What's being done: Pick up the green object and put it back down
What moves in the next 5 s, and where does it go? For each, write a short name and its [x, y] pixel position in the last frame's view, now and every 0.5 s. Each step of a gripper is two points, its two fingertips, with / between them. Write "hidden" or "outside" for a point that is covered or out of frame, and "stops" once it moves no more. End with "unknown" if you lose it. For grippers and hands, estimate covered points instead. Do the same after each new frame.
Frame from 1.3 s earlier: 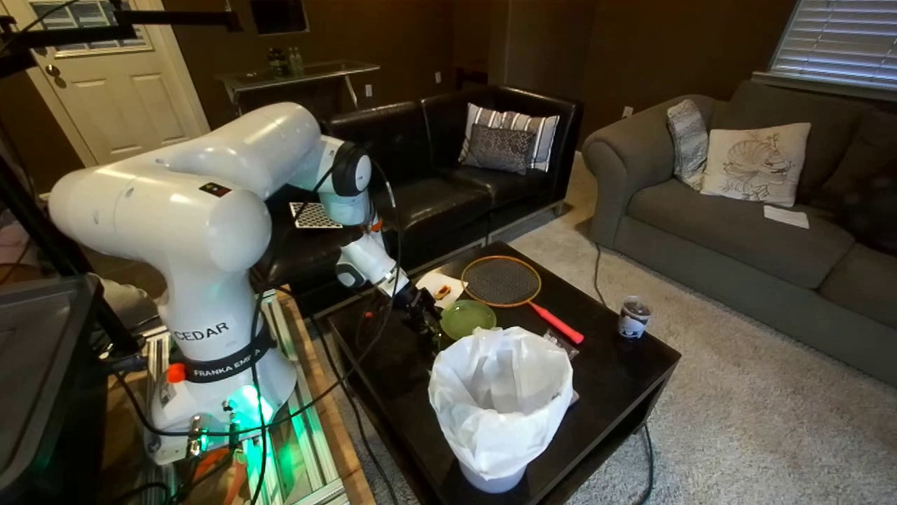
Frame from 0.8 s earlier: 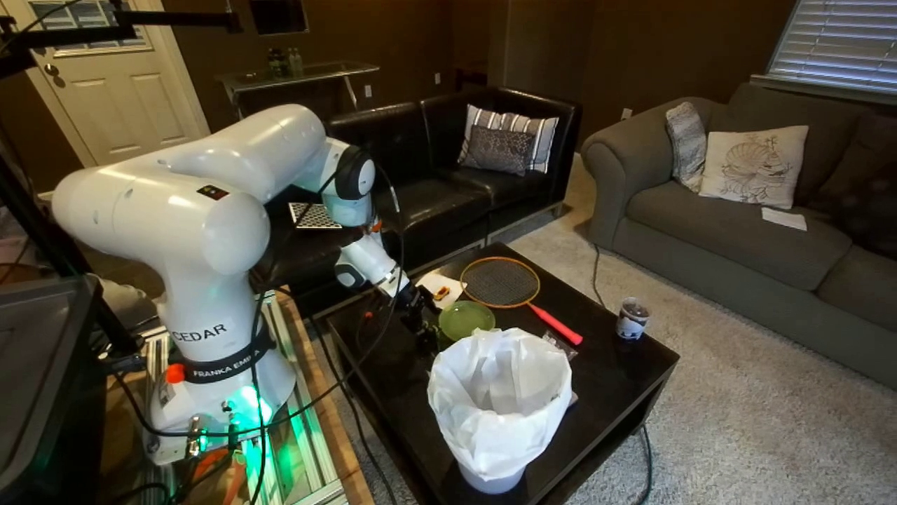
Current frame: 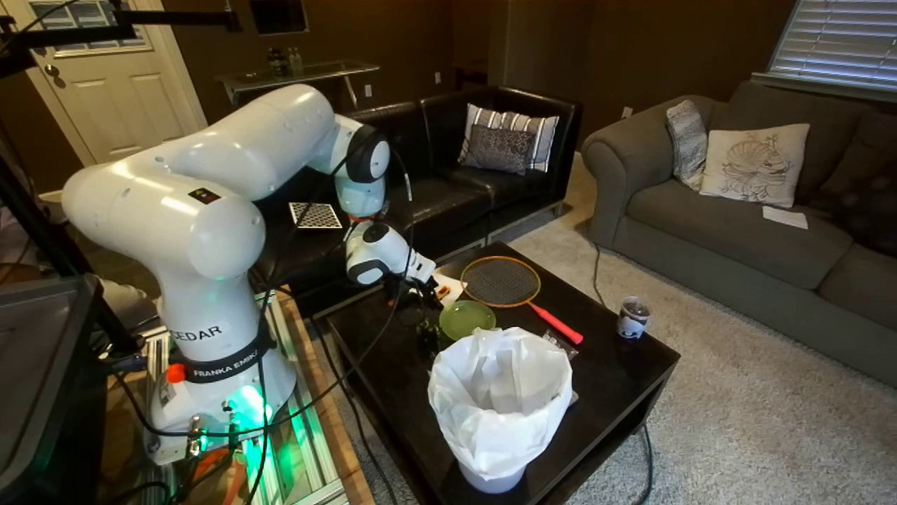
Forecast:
gripper: [443, 307]/[438, 287] [441, 313]/[434, 293] [442, 317]/[431, 300] [447, 325]/[433, 310] [448, 328]/[436, 317] [445, 330]/[440, 325] [443, 330]/[441, 328] [433, 315]/[431, 312] [428, 317]/[426, 314] [441, 319]/[439, 316] [441, 325]/[438, 320]

